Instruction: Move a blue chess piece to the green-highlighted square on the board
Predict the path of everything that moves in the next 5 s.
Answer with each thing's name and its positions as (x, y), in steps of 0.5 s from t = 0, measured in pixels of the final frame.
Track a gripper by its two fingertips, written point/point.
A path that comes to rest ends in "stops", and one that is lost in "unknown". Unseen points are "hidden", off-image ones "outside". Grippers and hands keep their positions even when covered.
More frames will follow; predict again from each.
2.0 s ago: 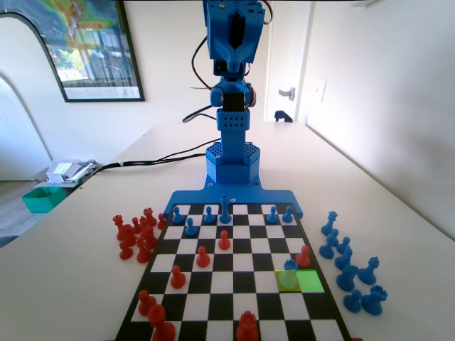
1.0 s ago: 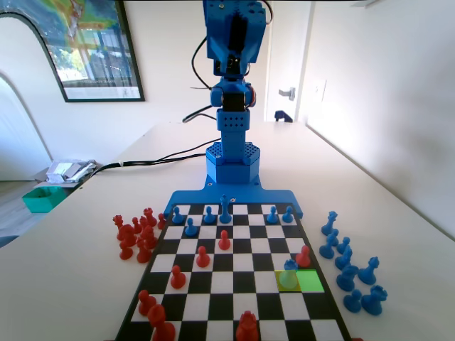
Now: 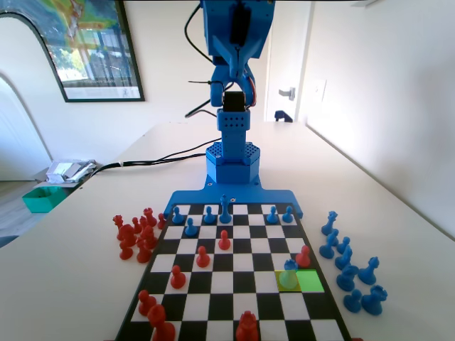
blue chess piece: (289, 275) (289, 275) (289, 275) (289, 275) (289, 275) (289, 275) (289, 275) (289, 275) (287, 275) (289, 275) (309, 270)
gripper: (230, 102)/(230, 102) (222, 164)/(222, 164) (234, 217)/(234, 217) (259, 266)/(270, 268) (276, 278)/(289, 282) (284, 287)/(298, 290) (280, 285)/(294, 288) (279, 285)/(293, 288) (277, 288)/(288, 290) (278, 289)/(283, 290) (298, 284)/(303, 285)

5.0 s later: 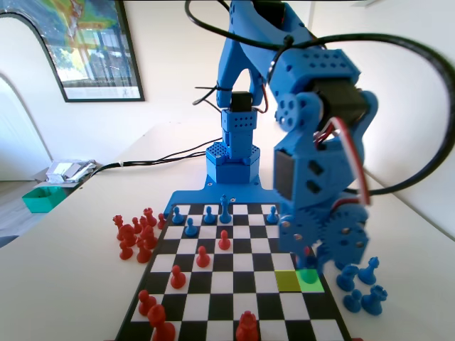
blue chess piece: (309, 270) (320, 274) (310, 276) stops
gripper: (298, 284)/(303, 285) (311, 289)/(316, 290) (301, 292)/(306, 293) (303, 290)/(309, 291) (301, 290)/(308, 291) (297, 292)/(317, 296) (317, 281)/(322, 282) (292, 156)/(292, 156) (248, 88)/(248, 88) (238, 102)/(238, 102) (232, 95)/(232, 95)

